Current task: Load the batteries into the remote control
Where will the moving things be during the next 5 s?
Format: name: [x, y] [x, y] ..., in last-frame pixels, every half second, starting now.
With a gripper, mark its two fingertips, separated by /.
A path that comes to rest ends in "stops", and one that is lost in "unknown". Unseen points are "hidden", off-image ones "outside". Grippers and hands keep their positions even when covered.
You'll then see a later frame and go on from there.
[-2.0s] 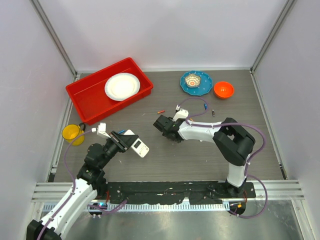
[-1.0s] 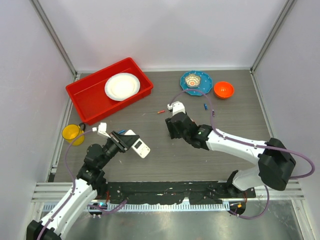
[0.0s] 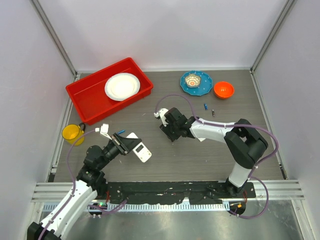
white remote control: [139, 148] [139, 148] [140, 147] [142, 146] [155, 136] [164, 137] [164, 140] [164, 144] stops
robot's left gripper: [140, 139]/[140, 139] [140, 139]/[141, 139] [140, 139]/[141, 139] [142, 138]/[143, 137] [158, 129]/[158, 128] [171, 132]/[171, 131] [171, 137]/[171, 136] [172, 140]/[172, 139] stops
robot's right gripper: [169, 138]/[173, 134] [169, 137]/[172, 134] [169, 134]/[170, 134] [171, 129]/[172, 129] [173, 128]/[173, 128] [170, 139]/[171, 138] [162, 151]/[162, 150] [161, 153]/[161, 152] stops

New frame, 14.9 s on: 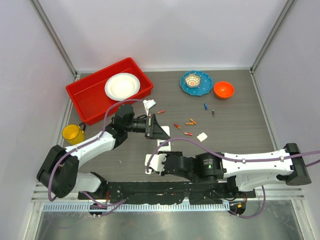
white remote control: [164, 143] [164, 142] [165, 140] [165, 143] [165, 145] [166, 142] [165, 137] [165, 133] stops
robot's left gripper: [170, 139]/[170, 138] [170, 138]/[170, 138] [170, 137]/[170, 136] [170, 139]/[171, 138] [170, 141]/[171, 140] [170, 137]/[171, 137] [167, 132]/[168, 131] [167, 127]/[168, 126] stops
robot's right gripper: [164, 159]/[165, 152] [164, 159]/[166, 151] [164, 162]/[166, 150] [164, 157]/[168, 141] [165, 153]/[171, 137] [165, 137]/[181, 126] [164, 140]/[178, 134] [164, 142]/[178, 138] [164, 140]/[178, 137] stops

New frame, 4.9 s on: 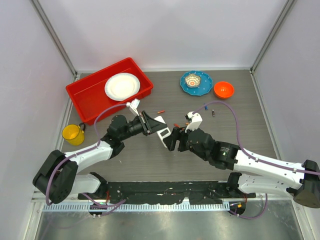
robot's right gripper: [164, 139]/[177, 137] [165, 139]/[176, 137] [165, 140]/[174, 138] [165, 140]/[173, 138] [165, 141]/[173, 138] [165, 141]/[173, 138] [165, 141]/[174, 137] [167, 141]/[174, 137] [166, 141]/[177, 135] [171, 135]/[183, 133] [165, 139]/[172, 137]

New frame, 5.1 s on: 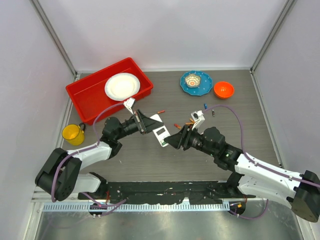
white remote control: [161, 130] [158, 130] [158, 131] [158, 129] [156, 127] [151, 129] [146, 134] [143, 135] stops
green battery: [165, 143] [162, 143] [162, 143] [162, 141] [161, 140] [156, 140] [152, 146] [149, 147] stops
robot's left gripper: [163, 124]/[163, 123] [162, 124]/[162, 123] [161, 125]/[161, 124] [164, 128]/[164, 127] [164, 128]/[164, 128] [157, 126]/[158, 125] [146, 133]/[147, 133] [142, 135]/[143, 134] [144, 134]/[144, 133] [147, 135]/[148, 135] [148, 136]/[148, 135]
robot's right gripper: [165, 139]/[170, 138] [164, 139]/[165, 139] [164, 139]/[165, 139] [164, 137]/[164, 137] [164, 138]/[168, 138] [183, 121]/[196, 123] [182, 131]/[196, 130] [156, 126]/[167, 124] [154, 114]/[166, 111] [158, 113]/[170, 110] [155, 110]/[168, 107]

